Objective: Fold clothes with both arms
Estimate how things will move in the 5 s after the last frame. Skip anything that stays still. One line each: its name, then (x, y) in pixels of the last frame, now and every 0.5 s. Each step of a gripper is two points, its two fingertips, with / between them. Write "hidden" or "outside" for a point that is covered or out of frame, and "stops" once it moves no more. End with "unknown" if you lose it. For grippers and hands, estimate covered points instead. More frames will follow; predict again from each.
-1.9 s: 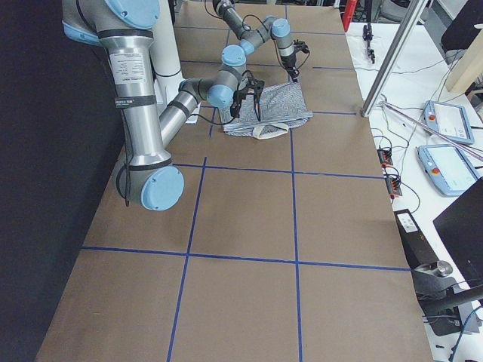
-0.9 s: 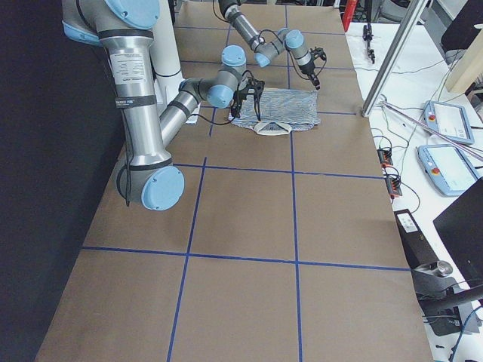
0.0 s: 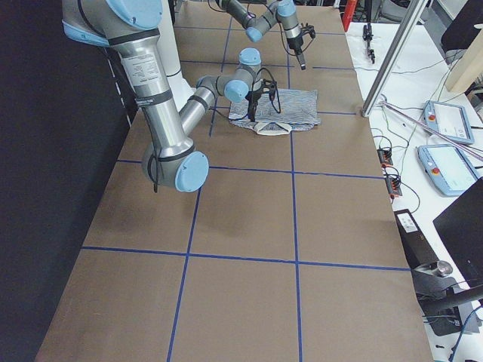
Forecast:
robot's left gripper: (298, 60)/(300, 68) (281, 50)/(283, 57) stops
robot's right gripper: (255, 106)/(253, 120) (249, 106)/(249, 118) (244, 112)/(245, 122) (241, 115)/(243, 124) (240, 116)/(241, 126) (239, 118)/(240, 127) (238, 124)/(239, 133) (243, 126)/(246, 135) (255, 114)/(259, 123) (258, 117)/(262, 125) (256, 119)/(260, 127)

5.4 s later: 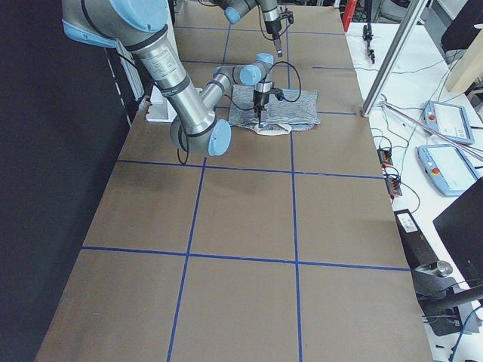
robot's left gripper: (279, 50)/(281, 57) (279, 50)/(281, 57) (279, 50)/(281, 57) (282, 47)/(282, 54) (284, 44)/(284, 52) (284, 44)/(284, 52) (283, 45)/(284, 52) (283, 44)/(284, 52) (272, 51)/(275, 57) (241, 73)/(247, 80) (234, 81)/(241, 89)
robot's right gripper: (256, 121)/(260, 129) (265, 132)/(270, 140) (276, 123)/(281, 131) (289, 113)/(295, 122) (291, 116)/(297, 125) (288, 121)/(294, 130) (292, 127)/(299, 135) (303, 135)/(311, 145) (293, 114)/(297, 128) (271, 107)/(270, 121) (264, 105)/(263, 119)

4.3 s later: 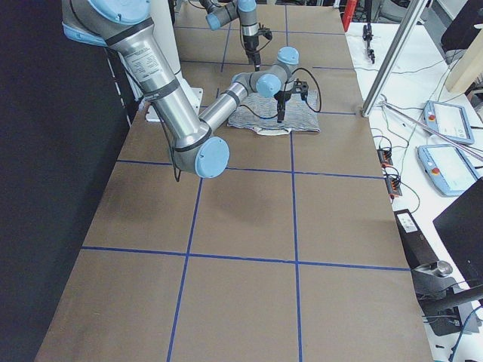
robot's left gripper: (253, 64)/(258, 71) (234, 78)/(241, 86) (234, 82)/(240, 90) (233, 83)/(239, 91) (233, 84)/(238, 91) (234, 86)/(237, 90) (236, 88)/(236, 88) (236, 86)/(236, 86) stops
robot's right gripper: (279, 108)/(280, 122) (266, 106)/(264, 120) (263, 105)/(262, 119) (263, 105)/(261, 119) (263, 105)/(261, 119) (263, 105)/(261, 119) (263, 105)/(261, 119) (262, 103)/(259, 117) (252, 100)/(244, 112) (246, 103)/(235, 112) (244, 109)/(231, 116)

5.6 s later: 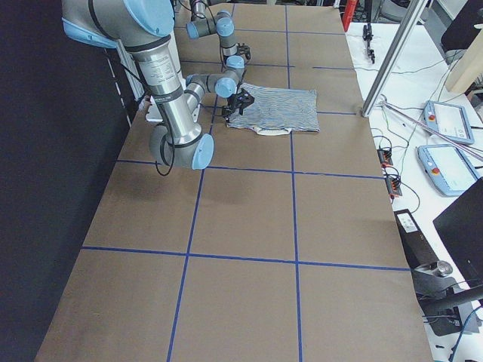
robot's right gripper: (240, 115)/(228, 122) (240, 115)/(228, 122) (238, 116)/(230, 120) (238, 115)/(233, 117) (237, 115)/(236, 115) (238, 115)/(236, 116) (241, 113)/(231, 119) (241, 115)/(231, 121) (238, 117)/(233, 119) (237, 115)/(236, 116) (235, 111)/(234, 112)

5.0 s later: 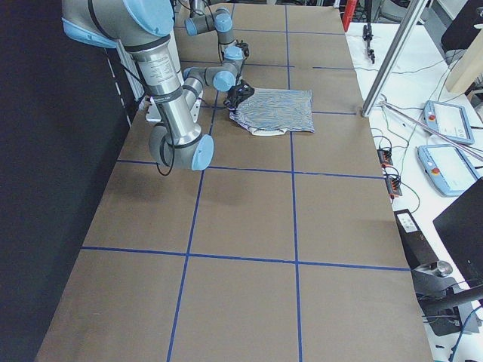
striped shirt with white collar: (271, 109) (269, 108) (268, 107) (267, 106) (270, 107) (275, 107) (279, 107) stops
robot's left gripper: (234, 81)/(234, 82) (219, 78)/(219, 78) (224, 76)/(224, 76) (244, 78)/(244, 78) (251, 78)/(251, 78) (283, 76)/(284, 77) (299, 68)/(304, 73) (293, 63)/(299, 69) (289, 65)/(294, 70) (285, 76)/(289, 82) (288, 83)/(291, 87)
robot's right gripper: (235, 112)/(234, 112) (225, 108)/(224, 108) (229, 105)/(228, 106) (248, 105)/(247, 105) (259, 105)/(258, 106) (286, 106)/(285, 107) (310, 107)/(303, 118) (308, 103)/(302, 115) (306, 107)/(303, 120) (311, 109)/(308, 124) (312, 113)/(308, 128)

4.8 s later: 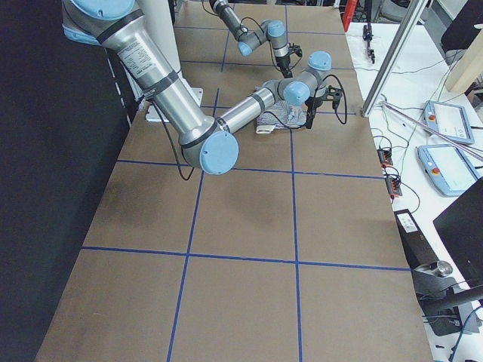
robot's left gripper: (286, 81)/(290, 86) (289, 85)/(292, 88) (290, 87)/(290, 87) (295, 84)/(295, 85) (301, 81)/(301, 81) (304, 72)/(307, 78) (309, 44)/(311, 51) (299, 10)/(297, 18) outside outside outside
robot's right gripper: (312, 113)/(308, 128) (312, 114)/(308, 129) (311, 116)/(308, 131) (310, 117)/(307, 132) (310, 118)/(307, 133) (315, 118)/(312, 134) (323, 137)/(323, 155) (308, 185)/(313, 207) (273, 232)/(278, 259) (265, 232)/(271, 260) (262, 234)/(266, 263)

